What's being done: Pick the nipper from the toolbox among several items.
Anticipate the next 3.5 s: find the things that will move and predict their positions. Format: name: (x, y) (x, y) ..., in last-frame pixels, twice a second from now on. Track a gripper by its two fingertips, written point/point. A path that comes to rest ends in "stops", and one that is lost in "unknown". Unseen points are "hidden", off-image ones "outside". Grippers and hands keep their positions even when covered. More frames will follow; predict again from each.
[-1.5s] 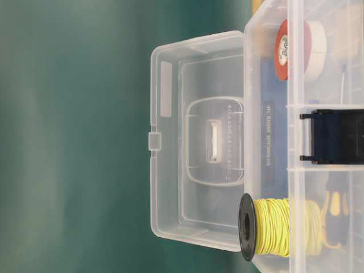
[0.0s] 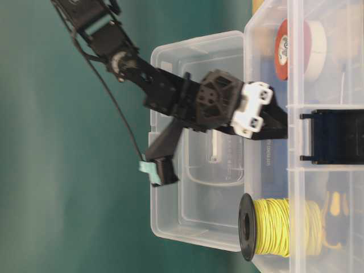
blue-handled nipper: (320, 151) (312, 151) (258, 148) (176, 142) hidden hidden hidden hidden
black robot gripper: (305, 135)/(293, 135) (312, 144)/(306, 143) (255, 140)/(250, 140) (172, 130)/(167, 131) outside outside (297, 69)/(263, 91) outside

